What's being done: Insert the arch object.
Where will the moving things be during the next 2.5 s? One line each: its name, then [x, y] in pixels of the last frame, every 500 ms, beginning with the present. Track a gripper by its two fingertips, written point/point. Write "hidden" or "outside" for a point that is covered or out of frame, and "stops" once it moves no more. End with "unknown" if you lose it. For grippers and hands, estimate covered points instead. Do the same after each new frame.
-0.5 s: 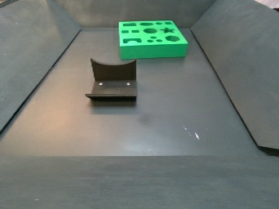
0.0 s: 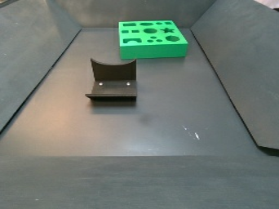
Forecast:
green arch peg: hidden [141, 4] [139, 16] [133, 25] [131, 26] [134, 29]
robot gripper: outside outside [127, 20]/[148, 19] [122, 22]/[144, 21] [121, 23]/[142, 22] [124, 27]/[145, 26]

